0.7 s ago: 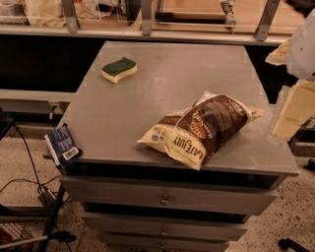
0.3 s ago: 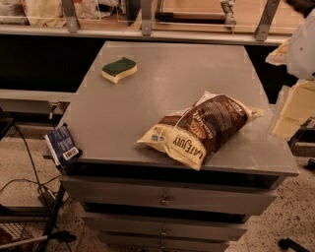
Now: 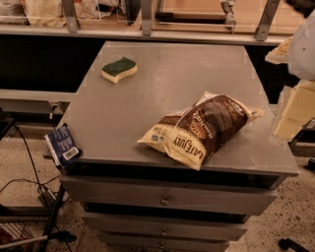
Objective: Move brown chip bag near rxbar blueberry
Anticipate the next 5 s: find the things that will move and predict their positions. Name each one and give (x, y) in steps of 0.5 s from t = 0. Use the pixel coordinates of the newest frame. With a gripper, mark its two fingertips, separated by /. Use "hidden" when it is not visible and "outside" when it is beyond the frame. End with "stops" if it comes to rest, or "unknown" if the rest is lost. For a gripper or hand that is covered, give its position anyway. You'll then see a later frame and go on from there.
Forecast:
robot gripper with cream fingers: (266, 60)/(279, 140) (220, 68)/(255, 141) (195, 75)/(242, 139) (188, 82)/(238, 137) (194, 88)/(244, 139) (198, 91)/(244, 137) (204, 98)/(232, 129) (206, 99)/(227, 124) (208, 101)/(226, 123) stops

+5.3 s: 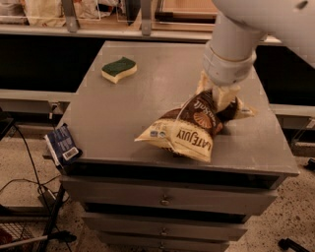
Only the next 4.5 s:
brown chip bag: (196, 122) (183, 109) (171, 101) (134, 99) (111, 108) (93, 114) (80, 119) (74, 122) stops
robot gripper with cream fingers: (200, 93)/(218, 111) (190, 79)/(204, 96) (179, 70)/(192, 87) (139, 66)/(156, 82) (114, 74)/(131, 89) (95, 81)/(114, 96) (81, 85)/(101, 100) (70, 87)/(98, 105) (57, 81)/(110, 112) (57, 63)/(124, 106)

